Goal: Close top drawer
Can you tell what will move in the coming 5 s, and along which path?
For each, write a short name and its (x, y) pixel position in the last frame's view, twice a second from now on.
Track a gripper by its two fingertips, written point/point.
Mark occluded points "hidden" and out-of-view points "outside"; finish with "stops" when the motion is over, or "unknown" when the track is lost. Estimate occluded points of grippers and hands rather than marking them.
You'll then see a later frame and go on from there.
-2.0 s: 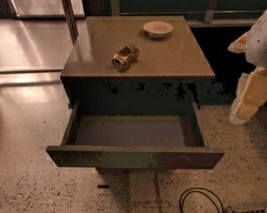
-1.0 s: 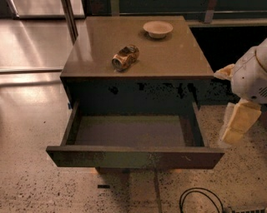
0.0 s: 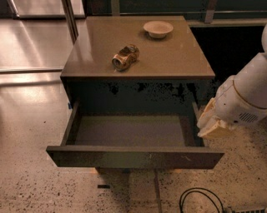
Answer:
robot gripper: (199, 136)/(199, 125) (198, 138)/(197, 134) (192, 154)/(191, 150) (176, 170)/(175, 167) (162, 177)/(161, 174) (152, 181)/(152, 178) (150, 186)/(150, 183) (139, 182)/(139, 178) (136, 170)/(136, 167) (136, 163)/(136, 159) (135, 163)/(135, 160)

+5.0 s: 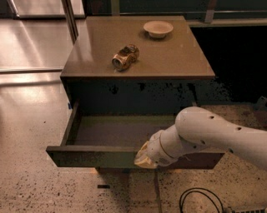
dark gray drawer: (134, 136) (135, 131) (135, 126) (135, 125) (135, 122) (135, 118) (135, 118) (135, 110) (135, 108) (135, 106) (135, 102)
robot gripper: (135, 163)/(135, 160) (133, 160)/(133, 157) (130, 156)/(131, 154) (131, 150)/(131, 147) (132, 142)/(132, 139) (131, 138)/(132, 135) (129, 137)/(129, 134) (130, 128)/(130, 125) (131, 125)/(131, 123) (132, 123)/(133, 120) (133, 116)/(133, 114)

